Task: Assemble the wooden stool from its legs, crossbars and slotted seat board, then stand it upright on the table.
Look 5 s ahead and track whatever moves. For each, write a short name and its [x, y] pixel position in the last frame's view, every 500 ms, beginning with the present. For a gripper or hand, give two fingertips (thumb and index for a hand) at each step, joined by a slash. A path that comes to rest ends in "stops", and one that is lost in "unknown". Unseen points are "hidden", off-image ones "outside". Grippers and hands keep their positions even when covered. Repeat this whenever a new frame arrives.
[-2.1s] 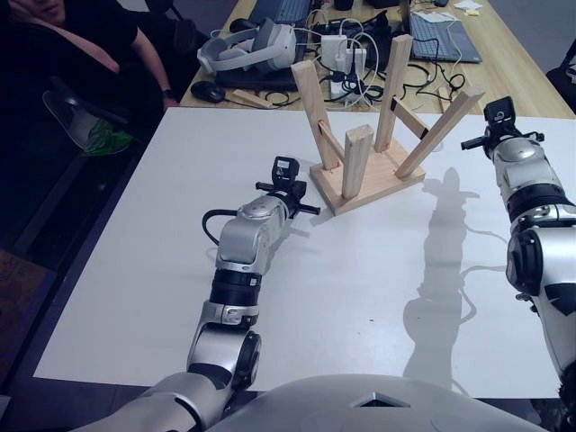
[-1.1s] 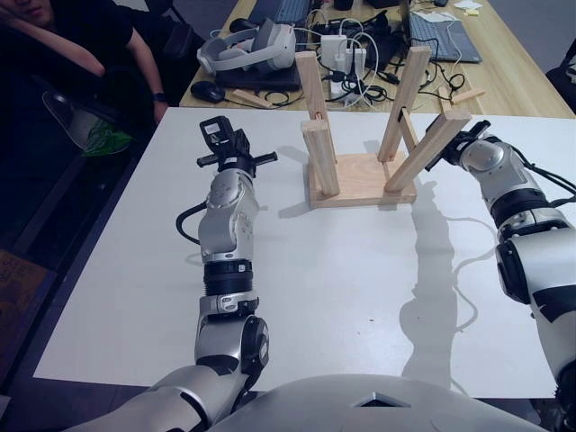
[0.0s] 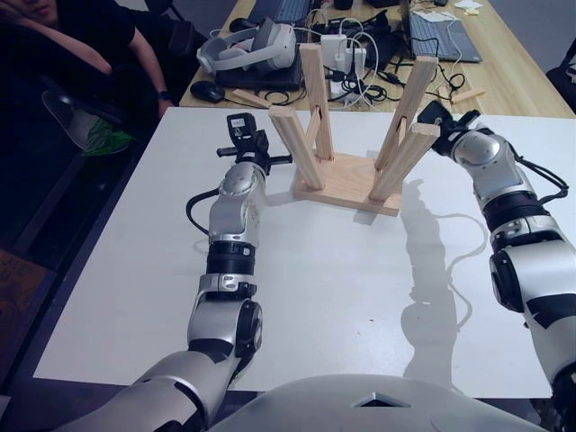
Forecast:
wooden stool: [356, 142] [365, 142] [367, 143] [367, 143] [369, 147] [368, 150] [368, 152] [367, 154] [368, 159] stops
left gripper: [259, 131]/[263, 131] [296, 146]/[300, 147] [277, 177]/[281, 178] [294, 190]/[298, 191] [300, 192]/[303, 193] [299, 197]/[302, 198] [299, 200]/[302, 201] stops
right gripper: [422, 129]/[425, 126] [482, 119]/[486, 117] [458, 161]/[461, 159] [425, 188]/[427, 185] [414, 194]/[416, 192] [414, 201]/[415, 199] [415, 211]/[416, 208] [418, 221]/[418, 218] [416, 229]/[416, 227] stops

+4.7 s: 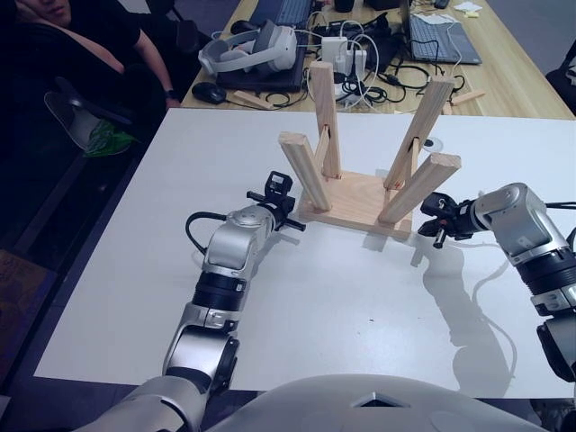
wooden stool: [364, 162] [371, 159] [377, 157] [383, 154] [383, 154] [373, 150] [367, 147] [365, 147] stops
left gripper: [291, 198]/[294, 200] [301, 204]/[304, 206] [312, 209]/[314, 212] [322, 215]/[324, 218] [307, 208]/[310, 211] [315, 211]/[317, 214] [309, 209]/[311, 212] [304, 210]/[307, 213] [304, 212]/[306, 215] [301, 212]/[304, 214] [295, 205]/[298, 207]
right gripper: [418, 232]/[418, 229] [414, 232]/[414, 229] [410, 231]/[410, 228] [406, 230]/[406, 228] [462, 217]/[463, 214] [431, 213]/[432, 210] [434, 200]/[435, 197] [426, 194]/[427, 191] [411, 197]/[411, 194] [405, 199]/[405, 197] [411, 192]/[412, 189]

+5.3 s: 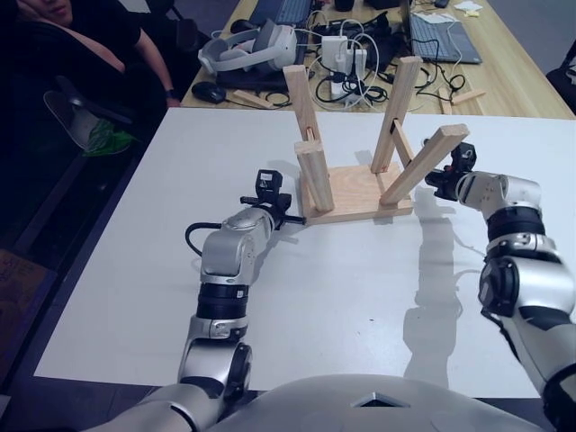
left gripper: [287, 194]/[291, 195] [289, 213]/[292, 214] [297, 225]/[301, 226] [300, 224]/[303, 225] [301, 222]/[304, 223] [300, 221]/[303, 222] [292, 216]/[296, 217] [296, 212]/[300, 213] [300, 214]/[303, 216] [304, 216]/[306, 219] [304, 217]/[307, 220]
right gripper: [425, 179]/[426, 176] [425, 227]/[428, 224] [431, 216]/[433, 213] [416, 200]/[418, 197] [410, 201]/[412, 199] [408, 203]/[410, 200] [408, 203]/[409, 200] [408, 203]/[410, 200] [411, 206]/[413, 203] [416, 212]/[417, 209] [419, 214]/[419, 211]

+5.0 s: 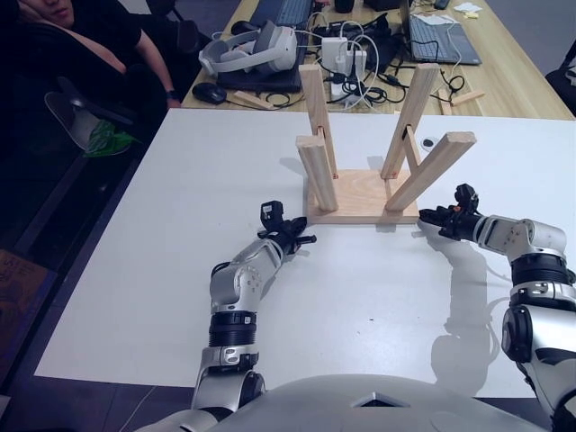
wooden stool: [372, 152] [370, 145] [366, 140] [364, 137] [361, 134] [360, 135] [356, 144] [353, 156] [349, 166] [341, 172] [333, 177]
left gripper: [304, 217]/[307, 220] [300, 208]/[302, 211] [295, 195]/[298, 198] [292, 184]/[295, 187] [290, 175]/[292, 178] [288, 171]/[290, 174] [285, 162]/[288, 165] [280, 162]/[283, 165] [272, 171]/[275, 174] [266, 186]/[269, 189] [260, 202]/[263, 204]
right gripper: [419, 214]/[419, 211] [419, 210]/[420, 206] [419, 203]/[421, 199] [420, 196]/[422, 192] [421, 189]/[423, 186] [420, 187]/[422, 184] [420, 182]/[422, 179] [418, 189]/[419, 186] [414, 207]/[416, 203] [407, 212]/[408, 209] [400, 217]/[401, 215]

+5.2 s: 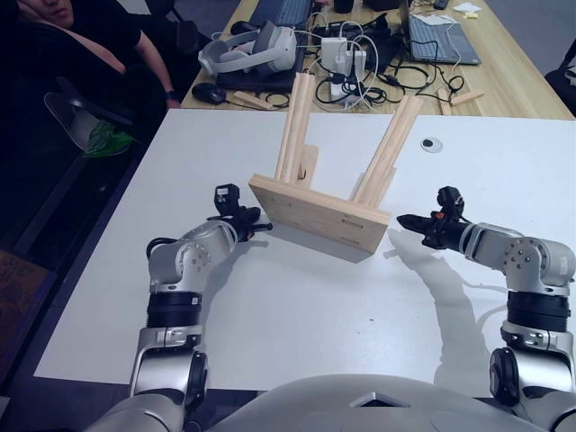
wooden stool: [330, 179] [356, 185] [362, 187] [364, 187] [361, 187] [359, 185] [358, 185] [360, 185] [366, 186] [364, 179] [362, 159]
left gripper: [257, 208]/[260, 211] [287, 226]/[289, 229] [296, 233]/[298, 235] [291, 229]/[293, 232] [291, 227]/[293, 229] [292, 227]/[293, 229] [292, 226]/[293, 229] [292, 225]/[294, 228] [296, 228]/[298, 231] [296, 225]/[297, 228] [291, 208]/[293, 210]
right gripper: [397, 220]/[398, 217] [418, 244]/[419, 241] [421, 254]/[421, 252] [414, 253]/[415, 250] [409, 249]/[409, 246] [408, 245]/[409, 242] [411, 242]/[411, 239] [411, 241]/[412, 239] [416, 241]/[417, 239] [418, 235]/[419, 232] [421, 218]/[422, 215]

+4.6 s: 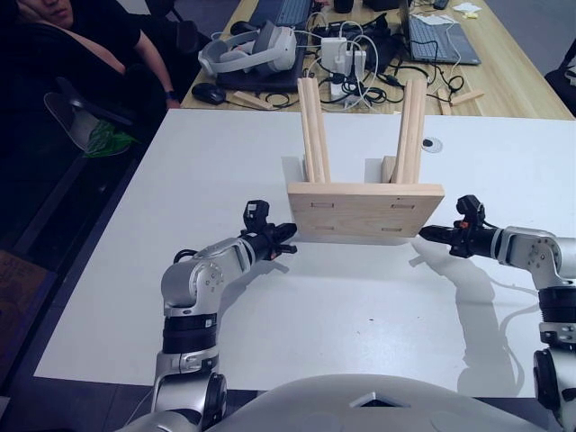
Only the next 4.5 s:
wooden stool: [364, 177] [362, 154] [362, 138] [363, 125] [356, 117] [353, 112] [352, 111] [350, 127] [349, 140] [350, 140]
left gripper: [295, 224]/[297, 227] [290, 203]/[292, 206] [283, 182]/[284, 185] [278, 157]/[280, 161] [274, 151]/[275, 154] [269, 142]/[271, 146] [266, 133]/[268, 136] [264, 123]/[267, 126] [277, 133]/[279, 136] [268, 141]/[270, 144]
right gripper: [419, 233]/[419, 230] [421, 214]/[422, 211] [423, 199]/[424, 196] [425, 187]/[427, 183] [431, 165]/[433, 161] [433, 152]/[435, 149] [435, 144]/[437, 141] [439, 136]/[440, 133] [435, 142]/[438, 139] [444, 147]/[447, 144]
human hand on the right: [168, 112]/[174, 120] [168, 112]/[174, 120] [168, 112]/[174, 120] [167, 110]/[173, 118] [167, 110]/[173, 118] [167, 110]/[173, 118] [162, 102]/[168, 112] [160, 96]/[166, 107] stops

